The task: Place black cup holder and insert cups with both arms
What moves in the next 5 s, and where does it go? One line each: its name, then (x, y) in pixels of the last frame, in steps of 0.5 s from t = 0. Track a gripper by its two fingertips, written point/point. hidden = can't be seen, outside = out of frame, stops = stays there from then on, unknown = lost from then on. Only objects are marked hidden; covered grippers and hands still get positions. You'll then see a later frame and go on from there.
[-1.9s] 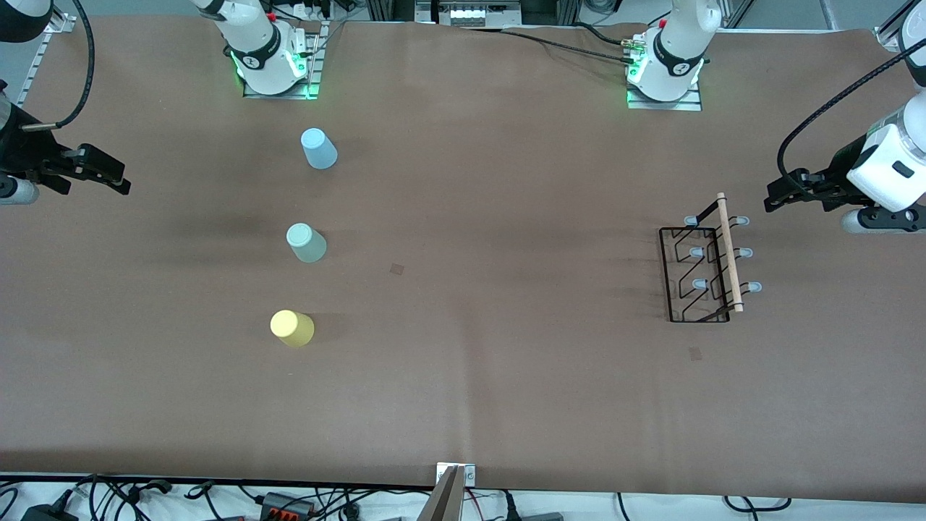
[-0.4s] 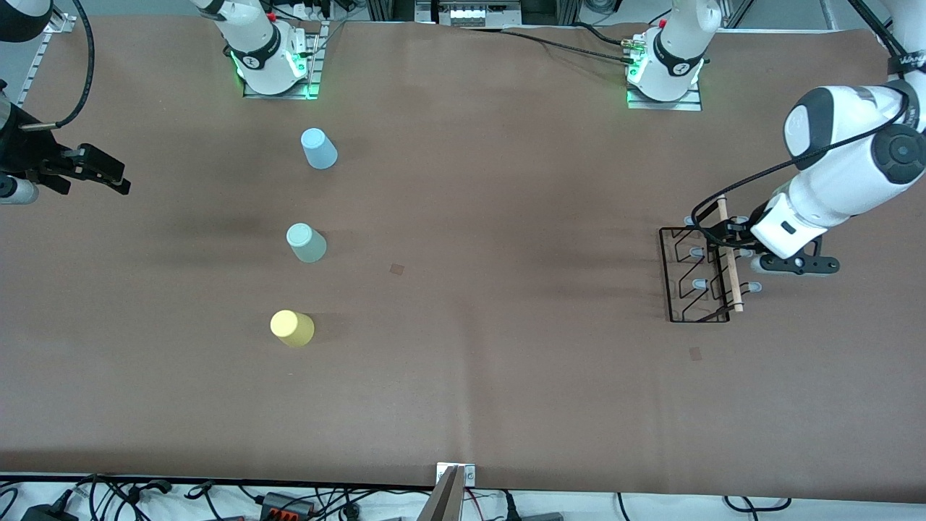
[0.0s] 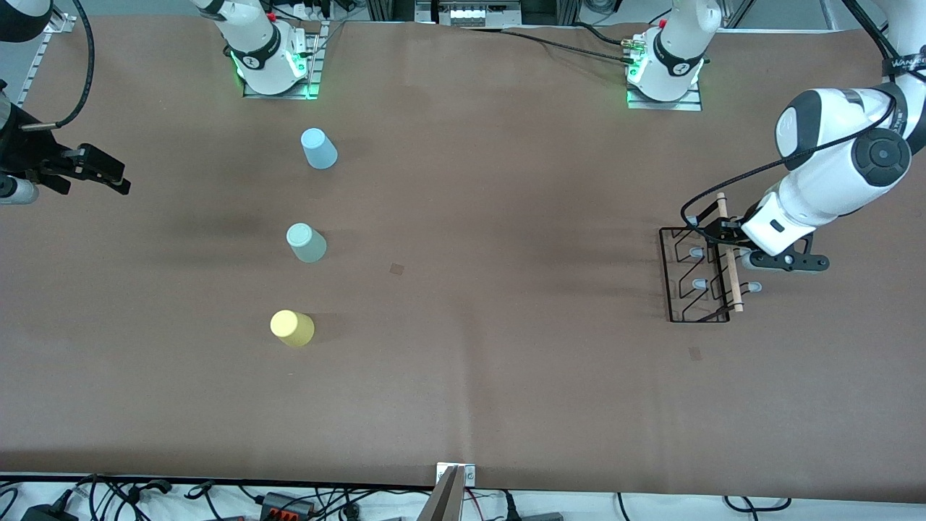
black wire cup holder with wooden handle: (705, 265) (705, 265) (705, 265) (710, 265) (694, 265) (611, 257) (553, 249) (513, 241) (473, 233) (479, 236) (482, 237)
robot's left gripper: (710, 244)/(751, 246) (707, 241)/(738, 243) (717, 246)/(737, 247) (730, 247)/(737, 247) (704, 247)/(712, 247) (625, 232)/(633, 233) (532, 221)/(540, 222) (485, 212)/(492, 212) (469, 210)/(477, 211) (473, 217)/(481, 217) (474, 218)/(489, 219)
robot's right gripper: (70, 189)/(125, 190) (70, 189)/(125, 190) (70, 189)/(125, 190) (70, 189)/(125, 190) (70, 189)/(125, 190) (71, 189)/(125, 190) (104, 204)/(156, 203) (213, 239)/(259, 236) (257, 247)/(299, 244) (269, 242)/(308, 243) (278, 239)/(316, 241)

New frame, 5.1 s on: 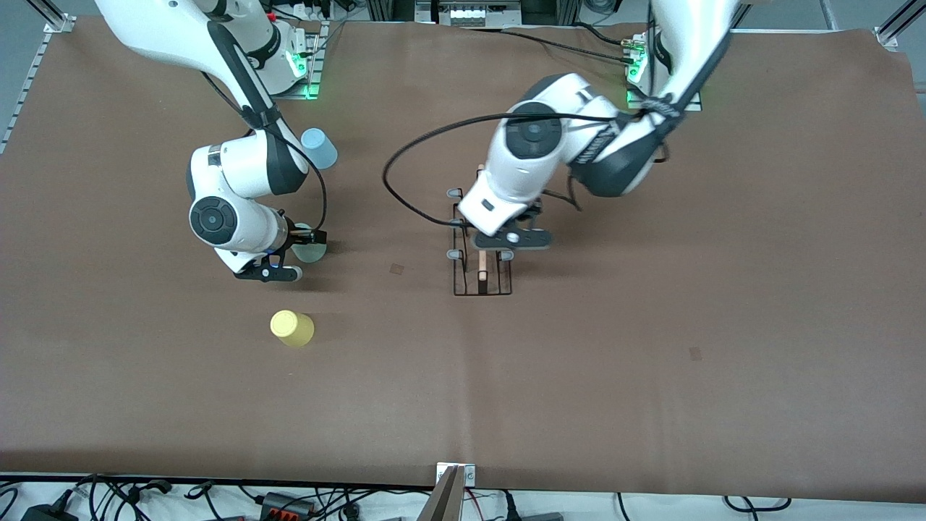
pale green cup: (305, 243) (305, 243) (338, 229) (387, 206) (434, 184) (450, 191) (454, 194) (454, 198) stops
robot's left gripper: (486, 222)/(502, 221) (556, 250)/(574, 248) (623, 256)/(643, 256) (752, 242)/(779, 247) (797, 226)/(849, 238) (786, 225)/(841, 219) stops
robot's right gripper: (278, 238)/(316, 240) (287, 237)/(313, 239) (314, 224)/(343, 221) (383, 185)/(413, 181) (411, 175)/(440, 171) (425, 185)/(454, 181) (430, 183)/(458, 179) (433, 186)/(460, 182) (429, 194)/(464, 189) (393, 231)/(436, 235) (271, 308)/(310, 321)

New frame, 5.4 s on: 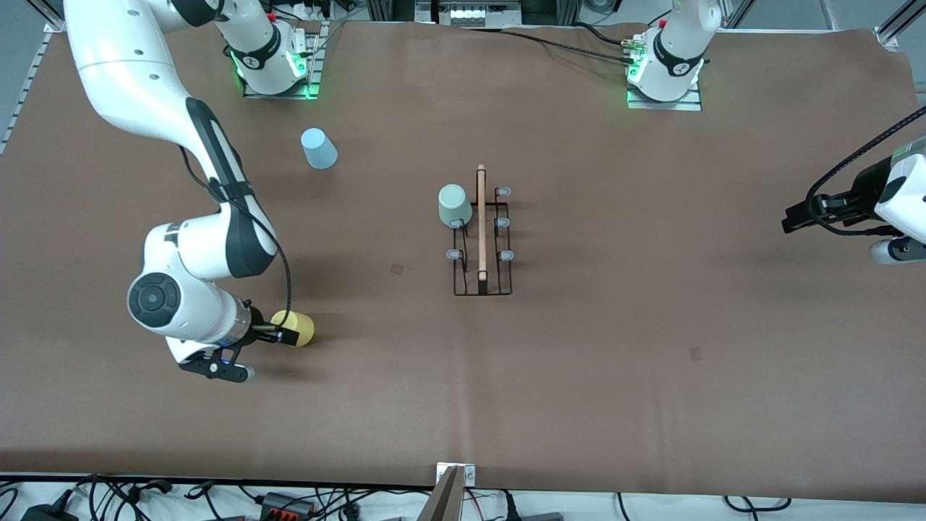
yellow cup: (292, 327) (292, 327) (292, 327) (333, 308) (394, 279) (454, 249) (457, 252) stops
robot's right gripper: (251, 330)/(290, 339) (265, 328)/(304, 334) (272, 326)/(300, 329) (314, 306)/(345, 303) (404, 263)/(436, 259) (432, 256)/(463, 252) (440, 252)/(470, 248) (440, 254)/(469, 250) (435, 258)/(475, 253) (365, 273)/(414, 274) (260, 291)/(311, 295)

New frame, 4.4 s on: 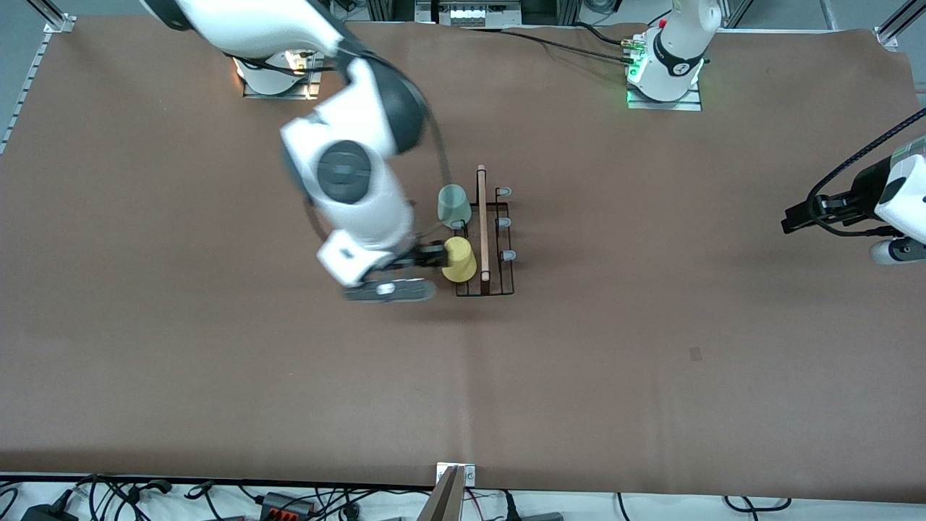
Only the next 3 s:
robot's right gripper: (386, 271)/(434, 270) (272, 288)/(323, 291) (163, 295)/(214, 303) (63, 249)/(119, 254) (48, 227)/(106, 229) (65, 203)/(122, 204) (61, 193)/(118, 194)

